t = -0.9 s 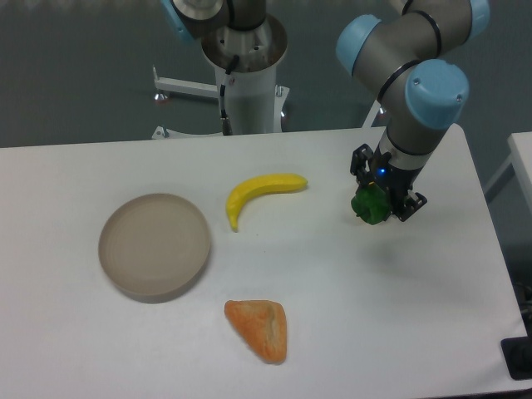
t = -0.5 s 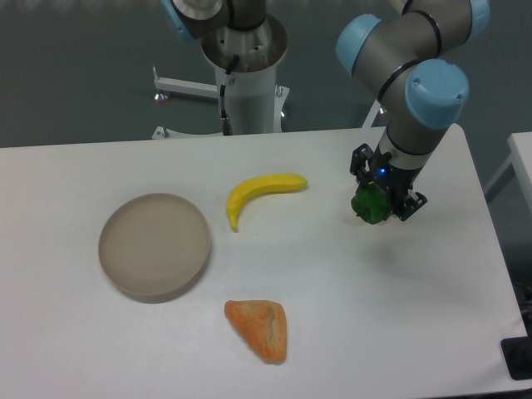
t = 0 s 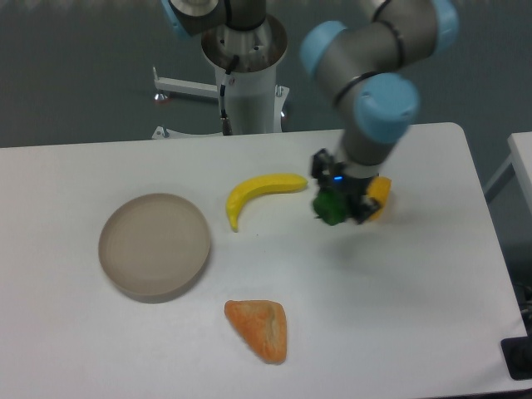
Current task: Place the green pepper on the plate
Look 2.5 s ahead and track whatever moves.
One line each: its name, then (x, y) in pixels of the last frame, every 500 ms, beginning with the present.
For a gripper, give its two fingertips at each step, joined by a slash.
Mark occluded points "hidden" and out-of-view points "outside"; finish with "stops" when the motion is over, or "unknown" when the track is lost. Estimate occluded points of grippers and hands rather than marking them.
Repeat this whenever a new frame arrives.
green pepper: (332, 205) (238, 210) (197, 214) (155, 217) (137, 219) (137, 219)
gripper: (337, 214)/(322, 200) (241, 219)/(228, 204) (161, 235)/(147, 218) (158, 252)/(131, 219) (194, 252)/(163, 220) (311, 251)/(274, 222)

